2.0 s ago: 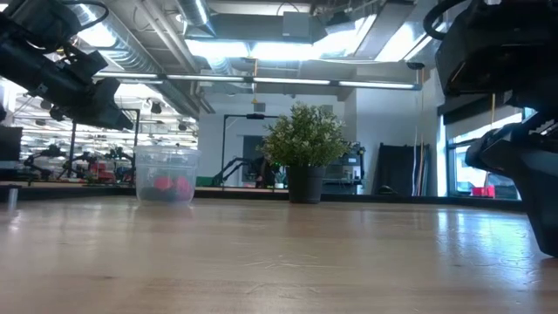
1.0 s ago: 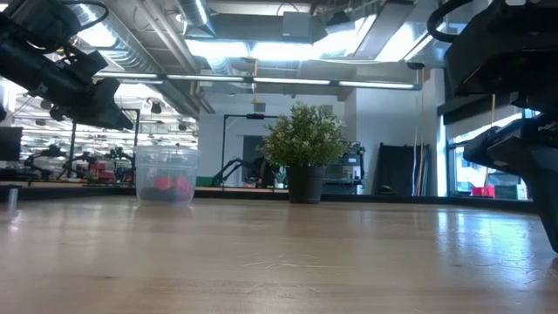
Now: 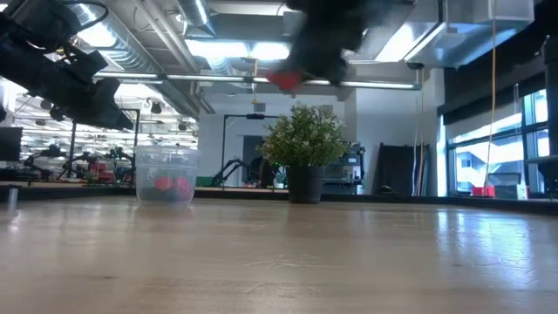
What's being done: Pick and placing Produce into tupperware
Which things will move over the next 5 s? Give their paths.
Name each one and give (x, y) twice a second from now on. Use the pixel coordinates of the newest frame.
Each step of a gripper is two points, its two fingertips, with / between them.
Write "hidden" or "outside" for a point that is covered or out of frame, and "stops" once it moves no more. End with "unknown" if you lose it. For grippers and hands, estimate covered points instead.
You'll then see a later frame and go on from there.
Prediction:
red strawberry: (283, 79) hidden (171, 119) (170, 144) (172, 183) stops
robot's right gripper: (282, 79)/(284, 94) (207, 35)/(214, 46) (162, 115)/(172, 121) (163, 147)/(173, 152) (161, 137)/(178, 146) (223, 29)/(231, 57) (462, 46)/(442, 91) outside outside outside outside

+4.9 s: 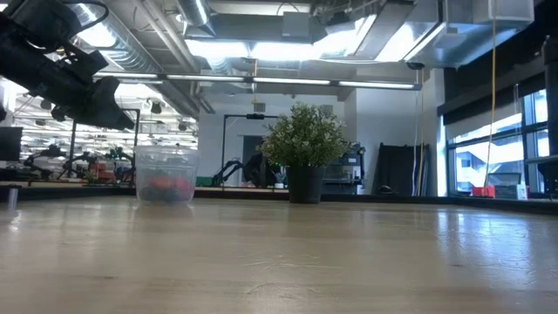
dark berry: hidden hidden hidden hidden hidden hidden (186, 76) (180, 108) (175, 137) (173, 148) (173, 148)
robot's right gripper: outside outside outside outside (463, 72)/(465, 76) outside/(274, 4) (186, 54)/(189, 58) (176, 121)/(180, 123) (172, 149)/(176, 150) stops

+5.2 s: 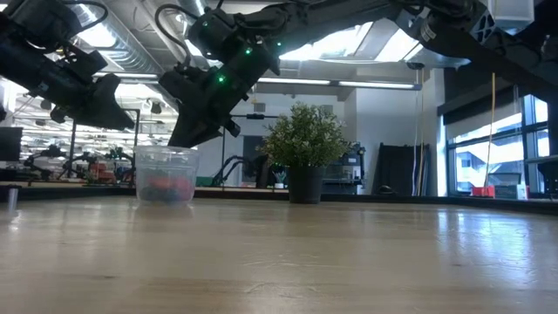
dark berry: (173, 148) (174, 174) (174, 184) stops
robot's right gripper: (171, 147)/(177, 150) (168, 146)/(179, 151) (169, 95)/(182, 105) (208, 22)/(222, 34) outside outside outside outside outside outside outside

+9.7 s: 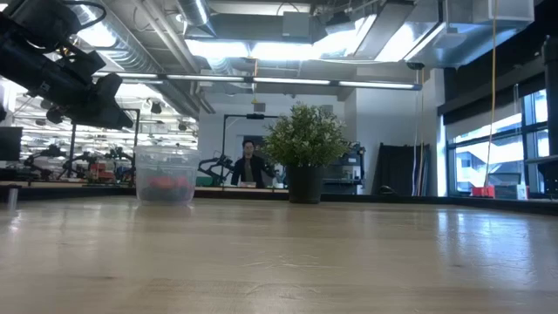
dark berry: hidden hidden (311, 44) (181, 34) (174, 102) (172, 150) (171, 162) (179, 181) stops
robot's left gripper: (123, 128)/(131, 126) (123, 128)/(131, 126) (123, 128)/(131, 126) (122, 128)/(131, 126) (120, 131)/(129, 130) (120, 131)/(129, 130) (120, 131)/(129, 130) (124, 126)/(132, 124) (141, 102)/(148, 99) (148, 81)/(154, 75) (147, 81)/(153, 76)
robot's right gripper: outside (510, 146)/(493, 143) outside (185, 5)/(190, 11) (167, 101)/(174, 105) (169, 153)/(176, 156) (165, 155)/(175, 159) (154, 110)/(172, 120) (210, 14)/(222, 26) outside outside

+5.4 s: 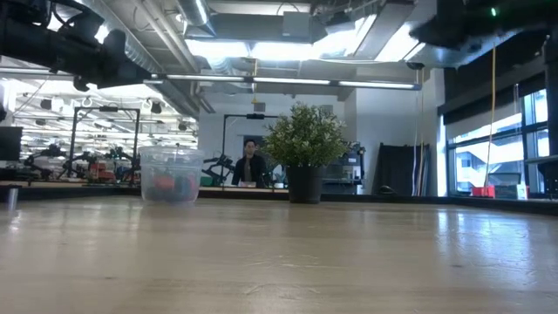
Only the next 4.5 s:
robot's left gripper: (145, 81)/(151, 77) (146, 85)/(153, 82) (147, 93)/(154, 90) (147, 93)/(153, 91) (145, 101)/(151, 100) (148, 101)/(153, 99) (152, 101)/(157, 99) (150, 110)/(156, 108) stops
robot's right gripper: (404, 32)/(414, 38) (421, 69)/(431, 77) (424, 84)/(434, 92) (429, 84)/(439, 92) (428, 88)/(438, 97) (428, 89)/(438, 97) (427, 97)/(437, 104) (427, 100)/(437, 107) (425, 109)/(436, 114) (425, 103)/(436, 108)

